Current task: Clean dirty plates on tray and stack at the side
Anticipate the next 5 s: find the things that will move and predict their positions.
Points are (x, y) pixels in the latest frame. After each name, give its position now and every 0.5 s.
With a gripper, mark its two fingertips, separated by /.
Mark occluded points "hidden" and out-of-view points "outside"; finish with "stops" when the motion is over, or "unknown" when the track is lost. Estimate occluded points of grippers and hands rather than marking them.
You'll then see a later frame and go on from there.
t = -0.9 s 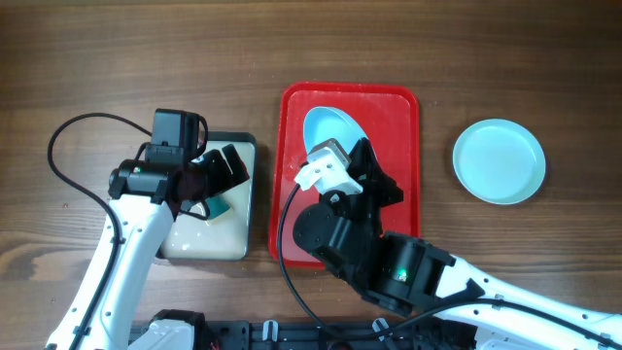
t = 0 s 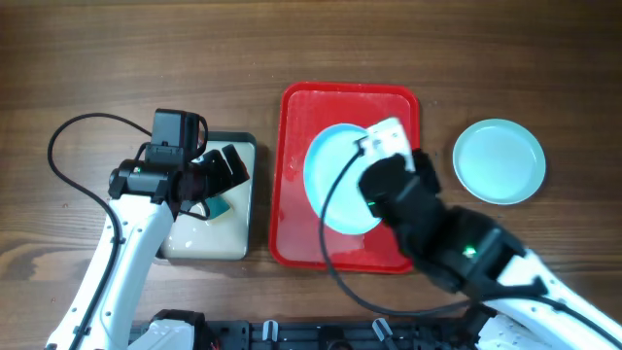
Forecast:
light blue plate: (347, 179) (425, 165) (502, 151) (501, 157) stops
robot's left gripper: (199, 190)/(243, 169) (199, 190)/(243, 169) (199, 190)/(243, 169) (199, 190)/(243, 169) (199, 190)/(243, 169) (199, 190)/(243, 168) (198, 189)/(242, 168) (162, 191)/(203, 180) (174, 188)/(213, 182) stops
robot's right gripper: (386, 150)/(386, 150) (417, 140)/(417, 140) (537, 178)/(538, 179) (465, 166)/(508, 172) (465, 176)/(523, 169) (430, 187)/(480, 173) stops

